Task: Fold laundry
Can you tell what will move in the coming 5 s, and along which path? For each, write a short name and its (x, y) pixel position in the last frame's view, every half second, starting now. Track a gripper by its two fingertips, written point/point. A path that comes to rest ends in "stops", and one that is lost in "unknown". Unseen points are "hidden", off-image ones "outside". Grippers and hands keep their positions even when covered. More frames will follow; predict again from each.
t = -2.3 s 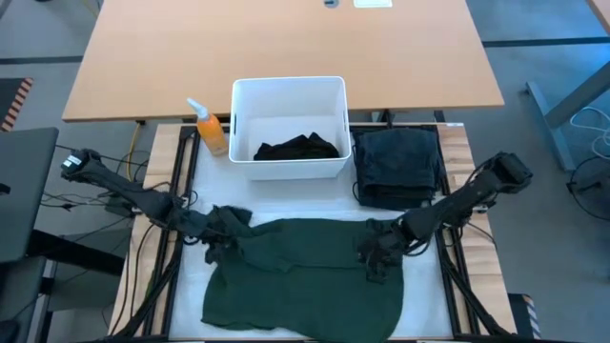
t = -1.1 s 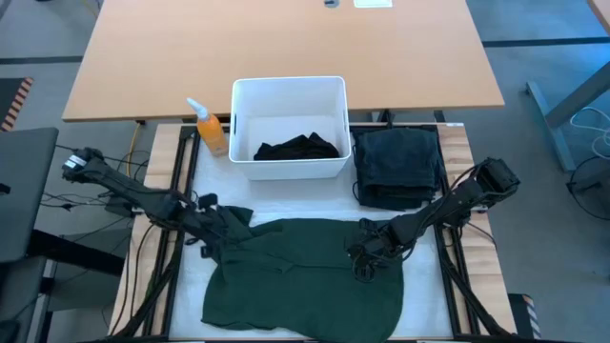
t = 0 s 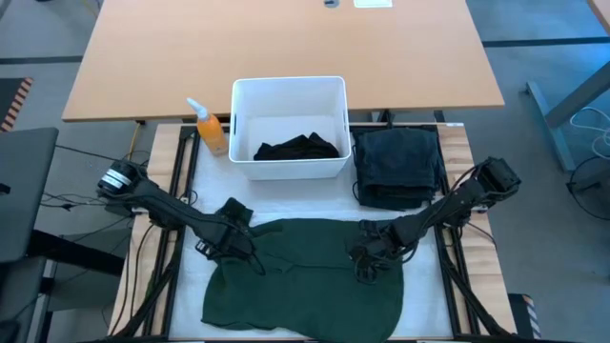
left gripper: (245, 236)/(238, 248) (245, 235)/(241, 242) (246, 230)/(243, 234) (244, 215)/(243, 219) (245, 205)/(243, 210) (242, 208)/(238, 220) (237, 241)/(230, 255) (229, 271)/(219, 284) (219, 301)/(208, 311) (213, 317)/(204, 325) (211, 322)/(206, 326)
right gripper: (352, 253)/(356, 264) (354, 258)/(357, 264) (357, 262)/(359, 265) (364, 264)/(365, 268) (363, 266)/(366, 271) (358, 266)/(365, 279) (364, 288)/(373, 300) (367, 308)/(378, 318) (371, 328)/(382, 335) (374, 339)/(385, 341) outside

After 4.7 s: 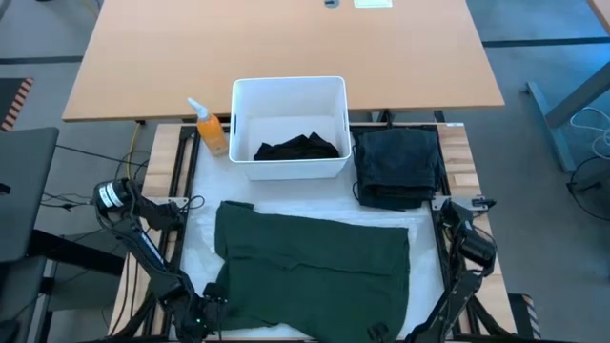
dark green shirt: (309, 273) (309, 273) (309, 273) (309, 273) (309, 273) (312, 270) (311, 258) (311, 252) stops
left gripper: (211, 322)/(205, 327) (211, 323)/(206, 326) (211, 323)/(207, 326) (211, 323)/(207, 326) (214, 320)/(211, 324) (227, 305)/(225, 309) (246, 270)/(245, 274) (248, 251)/(248, 254) (246, 238)/(244, 244) (243, 227)/(240, 240) (229, 254)/(224, 267)
right gripper: outside outside outside outside outside (386, 327)/(389, 331) (384, 296)/(387, 300) (368, 266)/(371, 270) (356, 246)/(359, 252) (353, 236)/(357, 249) (352, 268)/(361, 267)

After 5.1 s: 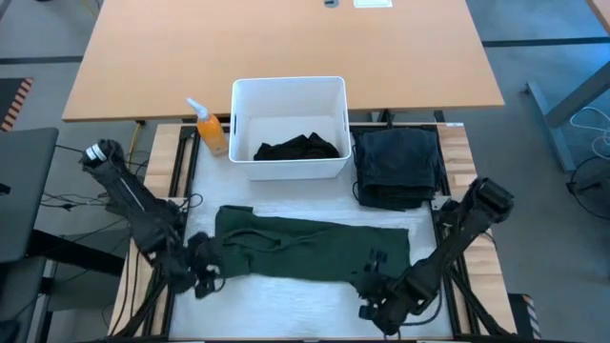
left gripper: (226, 261)/(220, 273) (226, 273)/(218, 286) (227, 270)/(222, 280) (228, 266)/(224, 273) (229, 261)/(227, 265) (222, 256)/(221, 259) (221, 257)/(219, 261) (218, 265)/(216, 269) (216, 269)/(212, 277) (218, 269)/(212, 282) (236, 262)/(228, 275)
right gripper: (352, 276)/(362, 272) (348, 277)/(359, 272) (349, 275)/(356, 272) (352, 272)/(357, 270) (358, 271)/(361, 269) (362, 268)/(364, 266) (358, 274)/(361, 272) (367, 279)/(371, 276) (381, 266)/(386, 271) (392, 252)/(397, 264) (391, 254)/(395, 263)

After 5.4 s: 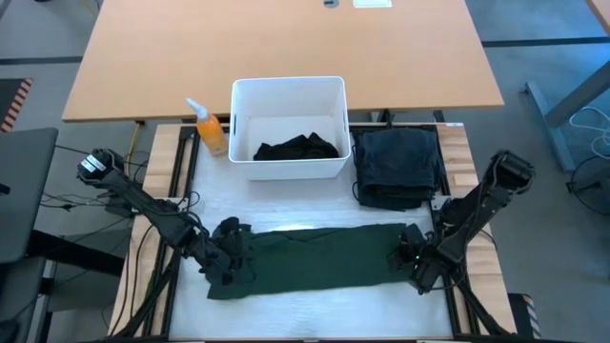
dark green shirt: (308, 260) (305, 260) (308, 255) (316, 253) (298, 255) (292, 257) (291, 257) (289, 257) (286, 257) (292, 261) (310, 274)
left gripper: (250, 256)/(241, 270) (271, 260)/(265, 273) (315, 263)/(312, 272) (327, 250)/(325, 257) (255, 227)/(254, 232) (241, 216)/(241, 219) (248, 228)/(247, 232) (258, 242)/(256, 246) (268, 256)/(266, 261) (275, 267)/(273, 271) (278, 272)/(276, 276)
right gripper: (390, 255)/(393, 261) (389, 249)/(391, 253) (377, 230)/(378, 234) (364, 221)/(365, 225) (305, 228)/(306, 232) (263, 234)/(265, 238) (299, 217)/(302, 232) (308, 233)/(311, 244) (318, 248)/(320, 256) (329, 259)/(332, 265) (345, 263)/(347, 268)

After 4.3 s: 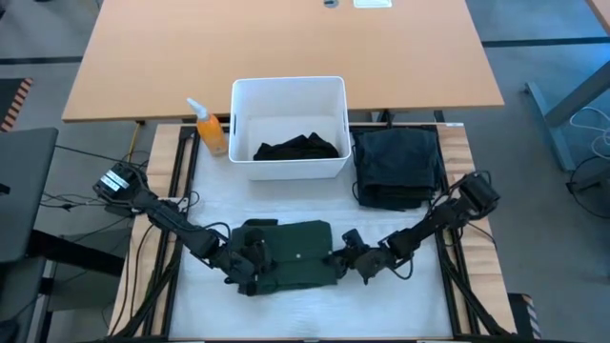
dark green shirt: (285, 256) (303, 269) (320, 281) (337, 250) (353, 208) (369, 166) (405, 111) (401, 81) (411, 93) (402, 137) (403, 153)
left gripper: (274, 265)/(272, 270) (277, 270)/(275, 274) (280, 274)/(279, 278) (281, 272)/(280, 276) (282, 268)/(280, 272) (282, 265)/(281, 268) (291, 239)/(290, 242) (295, 229)/(294, 232) (297, 226)/(296, 229) stops
right gripper: (323, 257)/(326, 264) (339, 261)/(341, 267) (354, 265)/(356, 269) (369, 235)/(371, 238) (383, 196)/(384, 199) (397, 156)/(398, 160) (409, 97)/(410, 101) (410, 66)/(411, 70) (406, 82)/(407, 86) (398, 154)/(401, 156) (394, 189)/(399, 191)

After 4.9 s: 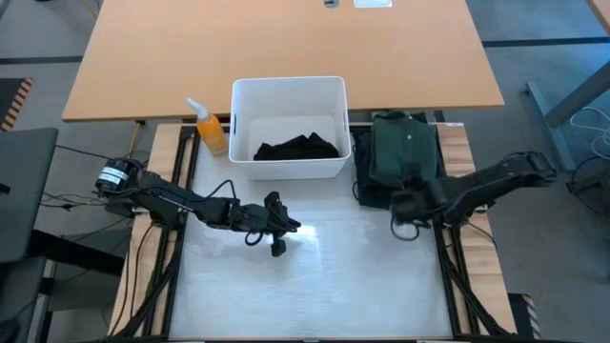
left gripper: (301, 224)/(300, 227) (301, 224)/(300, 227) (300, 225)/(299, 228) (299, 227)/(298, 230) (298, 227)/(297, 230) (296, 230)/(295, 232) (293, 234)/(292, 237) (291, 239)/(290, 241) (290, 239)/(289, 242) (291, 235)/(290, 237) (291, 222)/(290, 225)
right gripper: (395, 190)/(398, 191) (394, 185)/(399, 190) (393, 181)/(400, 189) (382, 182)/(388, 191) (392, 183)/(397, 192) (387, 177)/(391, 186) (346, 146)/(350, 155) (317, 131)/(326, 138) (309, 137)/(318, 141) (312, 140)/(317, 143) (330, 117)/(332, 120)

